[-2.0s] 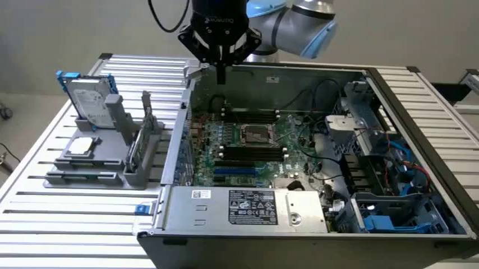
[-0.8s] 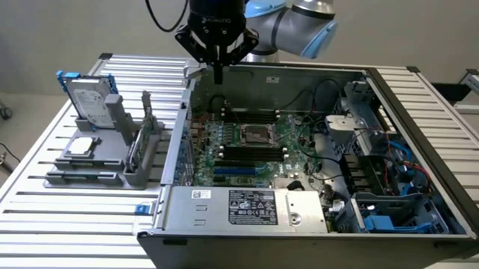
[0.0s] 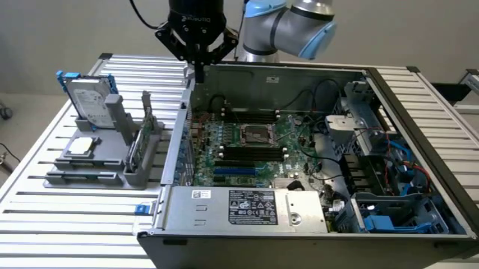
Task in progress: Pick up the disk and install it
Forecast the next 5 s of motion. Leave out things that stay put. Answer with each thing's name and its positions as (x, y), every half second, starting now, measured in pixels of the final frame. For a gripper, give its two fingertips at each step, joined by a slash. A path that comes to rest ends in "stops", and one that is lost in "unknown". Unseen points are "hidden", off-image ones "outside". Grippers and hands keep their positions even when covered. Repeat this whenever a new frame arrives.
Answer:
black two-finger gripper: (198, 81)/(202, 81) (185, 80)/(189, 80) (172, 78)/(177, 78) (161, 77)/(165, 76) (149, 75)/(153, 74) (137, 73)/(142, 72) (126, 71)/(130, 71) (115, 69)/(119, 68) (103, 67)/(108, 66) (94, 64)/(99, 62) (85, 60)/(90, 59)

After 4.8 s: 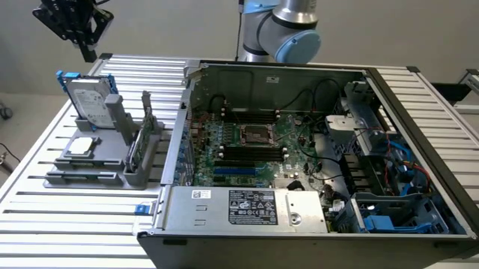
black two-finger gripper: (89, 61)/(94, 60) (80, 59)/(85, 57) (71, 56)/(76, 55) (65, 55)/(69, 53) stops

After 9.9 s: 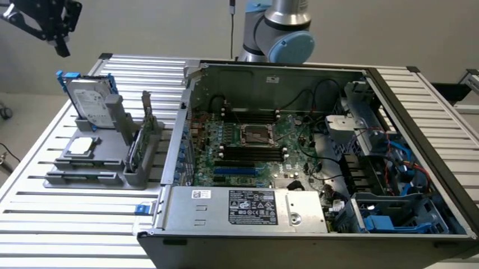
black two-finger gripper: (63, 56)/(67, 55) (64, 57)/(68, 56) (64, 59)/(69, 57) (65, 60)/(70, 58) (65, 61)/(71, 60) (66, 63)/(71, 61) (66, 63)/(71, 61) (66, 63)/(70, 61) (65, 63)/(69, 61) (63, 65)/(70, 59) (62, 67)/(72, 59)

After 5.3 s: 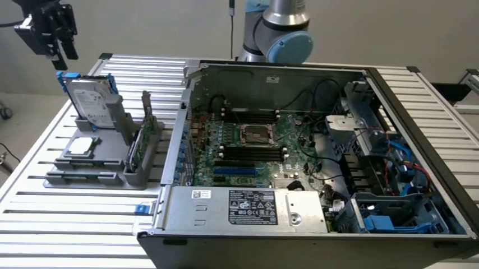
black two-finger gripper: (61, 69)/(73, 58) (63, 72)/(75, 62) (65, 76)/(76, 65) (67, 80)/(78, 69) (68, 84)/(79, 73) (70, 87)/(81, 77) (71, 90)/(81, 80) (71, 93)/(82, 83) stops

